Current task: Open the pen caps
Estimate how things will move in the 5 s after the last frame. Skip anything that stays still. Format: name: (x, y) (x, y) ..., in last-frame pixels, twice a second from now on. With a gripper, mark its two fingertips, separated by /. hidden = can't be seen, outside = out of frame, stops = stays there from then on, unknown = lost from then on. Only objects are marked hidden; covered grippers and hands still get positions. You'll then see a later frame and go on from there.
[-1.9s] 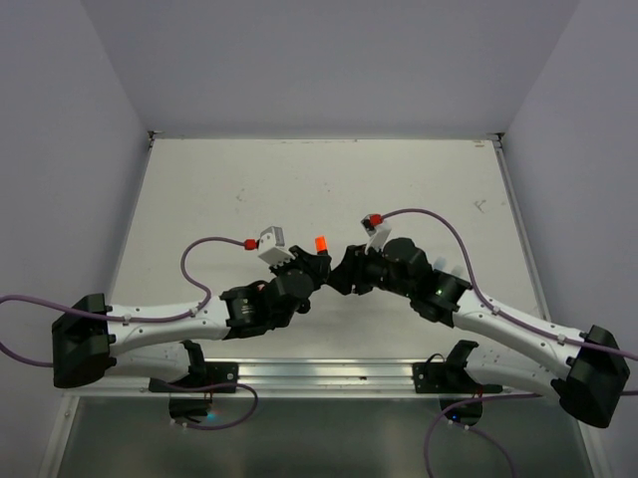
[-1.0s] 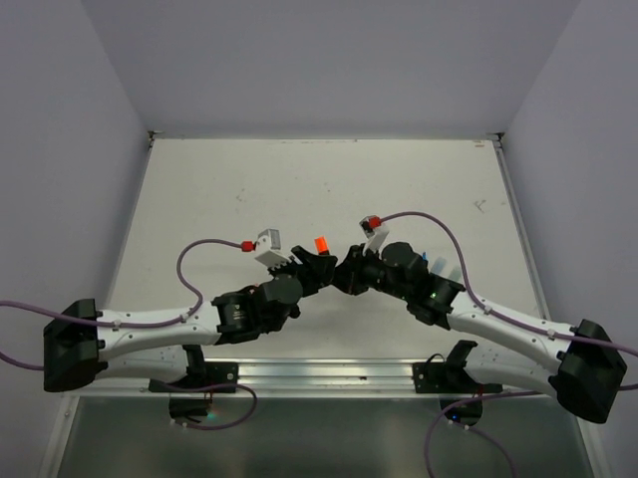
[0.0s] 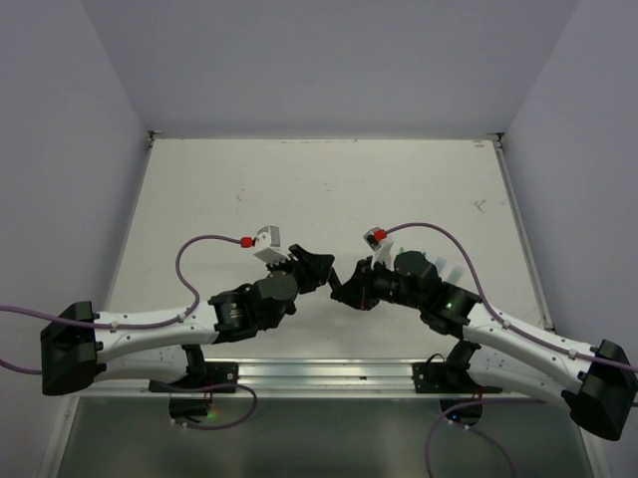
black highlighter with orange tip: (335, 279) (335, 279) (335, 280) (336, 276) (343, 270) (352, 282) (371, 276) (375, 275) stops
translucent peach cap: hidden hidden hidden hidden (257, 292) (257, 292) (257, 292) (264, 290) (268, 290) stops
robot's left gripper: (318, 259)/(331, 255) (322, 257)/(331, 254) (326, 258)/(335, 256) (326, 252)/(332, 250) (287, 200)/(293, 197) (257, 232)/(264, 229) (243, 276)/(249, 272) (251, 290)/(258, 286) (249, 289)/(267, 275) (217, 276)/(243, 251) (154, 303)/(172, 272)
robot's right gripper: (332, 294)/(334, 292) (332, 293)/(334, 292) (332, 293)/(334, 292) (333, 291)/(335, 290) (342, 306)/(344, 305) (353, 296)/(356, 295) (370, 284)/(373, 284) (372, 281)/(379, 281) (365, 281)/(384, 280) (364, 276)/(383, 275) (362, 273)/(382, 271)

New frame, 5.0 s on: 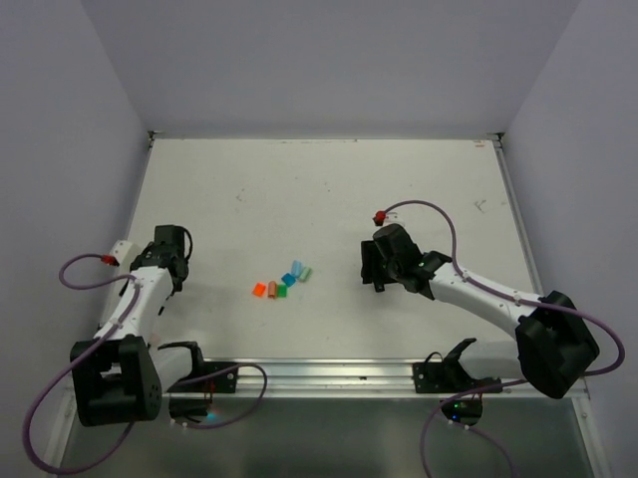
robot's left gripper: (152, 305)/(169, 274) (147, 326)/(160, 294) (148, 328)/(158, 295) (143, 330)/(151, 297) (140, 338)/(145, 306) (142, 342)/(146, 310) (140, 336)/(144, 305) (137, 330)/(143, 300) (138, 328)/(144, 298) (139, 326)/(144, 296) (138, 320)/(143, 294)
robot's right gripper: (362, 273)/(382, 271) (363, 275)/(382, 272) (361, 280)/(380, 277) (360, 282)/(379, 279) (358, 285)/(377, 282) (359, 280)/(377, 276) stops

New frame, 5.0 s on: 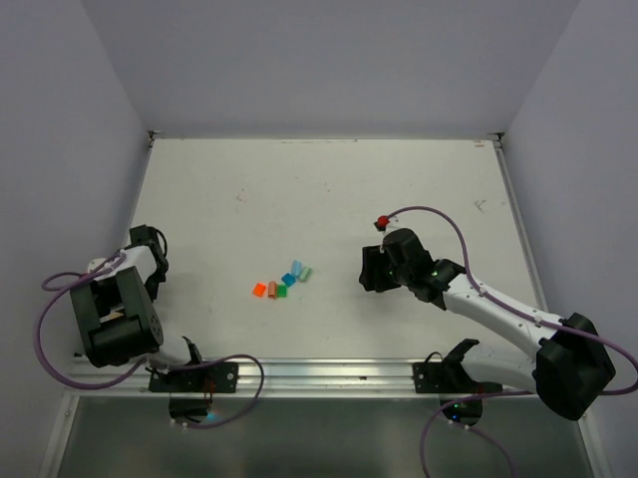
yellow-orange cap: (119, 316) (121, 320) hidden hidden hidden (232, 229) (294, 234) (328, 233) (335, 231) stops
pale peach highlighter body: hidden hidden hidden hidden hidden (238, 247) (294, 252) (325, 251) (332, 249) (333, 248) (332, 254)
robot's left gripper: (138, 320)/(143, 294) (139, 316)/(144, 293) (142, 307)/(144, 297) (146, 304)/(148, 298) (173, 286)/(177, 280) (213, 259)/(218, 254) (295, 261)/(300, 261) (324, 258)/(330, 258) (330, 258)/(336, 258) (331, 257)/(336, 258) (319, 258)/(341, 260)
robot's right gripper: (360, 279)/(379, 275) (361, 279)/(379, 274) (362, 277)/(381, 273) (362, 275)/(381, 271) (360, 276)/(378, 273) (347, 281)/(365, 278) (332, 268)/(348, 267) (331, 257)/(341, 258) (330, 249)/(339, 250) stops

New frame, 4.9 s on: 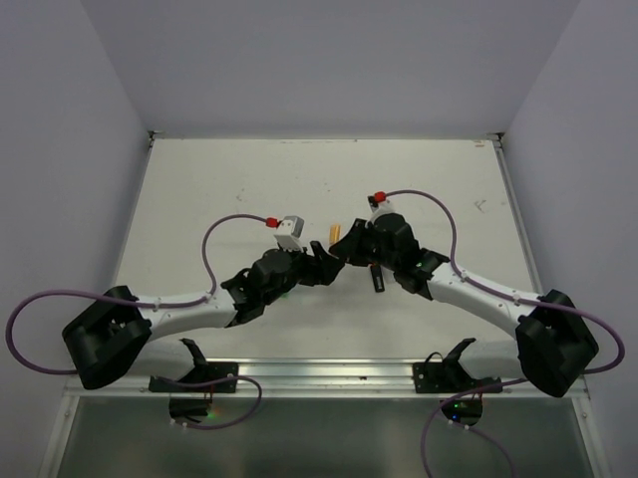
yellow-orange cap: (335, 233) (324, 247) (317, 254) (315, 255) (313, 255) (311, 256) (309, 257) (307, 258) (304, 260) (304, 266) (304, 266)
pale peach highlighter body: (333, 252) (327, 266) (323, 274) (319, 275) (318, 274) (317, 274) (316, 275) (317, 275) (315, 276) (316, 282) (316, 282)
robot's left gripper: (322, 259)/(343, 261) (306, 245)/(318, 246) (314, 252)/(325, 256) (319, 254)/(324, 257) (316, 255)/(321, 256) (313, 255)/(317, 255) (310, 253)/(314, 252) (307, 252)/(311, 250) (302, 254)/(307, 252) (286, 245)/(303, 236) (290, 247)/(306, 239)
robot's right gripper: (331, 249)/(333, 249) (327, 261)/(329, 261) (320, 274)/(322, 273) (317, 274)/(319, 273) (316, 275)/(321, 272) (312, 276)/(316, 273) (308, 278)/(310, 277) (310, 278)/(312, 277) (306, 279)/(308, 278) (306, 289)/(309, 287) (308, 285)/(311, 284)

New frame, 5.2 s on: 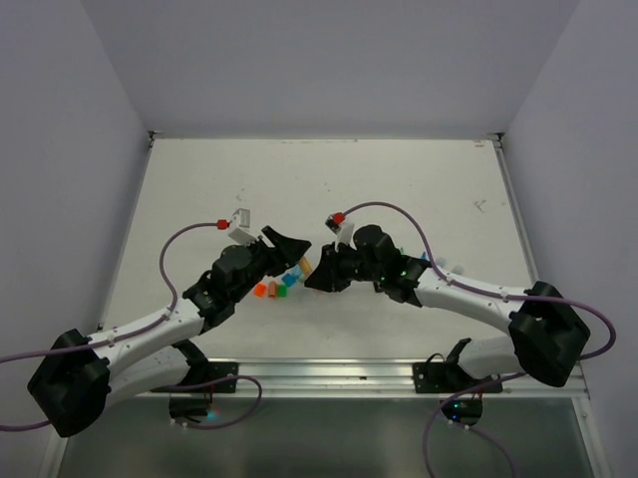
yellow-orange cap: (303, 263) (300, 261) (287, 245) (252, 202) hidden (243, 293) (251, 284) (257, 275) stops
pale peach highlighter body: (315, 279) (312, 276) (315, 282) (334, 296) (349, 269) (360, 269) (365, 273) (365, 278) stops
robot's left gripper: (296, 249)/(309, 242) (305, 250)/(309, 248) (297, 241)/(302, 239) (249, 193)/(253, 189) (241, 265)/(247, 262) (243, 283)/(248, 279) (239, 287)/(255, 276) (217, 282)/(242, 262) (185, 298)/(206, 268) (166, 323)/(181, 291) (157, 341)/(165, 308)
robot's right gripper: (306, 282)/(309, 281) (302, 277)/(304, 276) (299, 273)/(302, 272) (330, 307)/(333, 305) (347, 277)/(350, 276) (357, 277)/(360, 277) (364, 277)/(368, 277) (360, 277)/(378, 275) (336, 269)/(356, 263) (327, 281)/(346, 274) (326, 286)/(344, 279)

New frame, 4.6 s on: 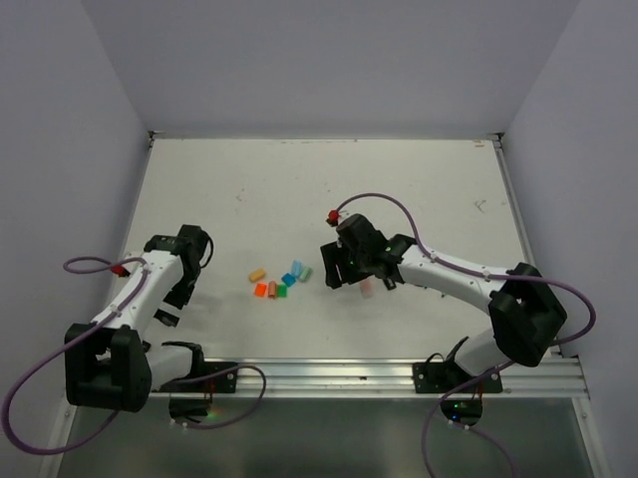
black highlighter with purple cap: (131, 340) hidden hidden hidden hidden hidden hidden hidden hidden hidden (148, 290)
robot's left gripper: (166, 323)/(180, 292) (155, 339)/(163, 307) (143, 347)/(144, 315) (137, 344)/(139, 311) (135, 346)/(137, 314) (133, 353)/(133, 321) (130, 350)/(129, 320) (125, 338)/(125, 313) (119, 317)/(120, 309) (121, 313)/(122, 307) (146, 294)/(149, 287)
robot's right gripper: (327, 282)/(346, 275) (326, 287)/(344, 280) (324, 291)/(342, 283) (324, 297)/(341, 289) (324, 300)/(342, 292) (323, 302)/(340, 293) (324, 300)/(341, 291) (327, 297)/(344, 288) (330, 291)/(347, 282) (334, 286)/(351, 277) (327, 296)/(344, 287)

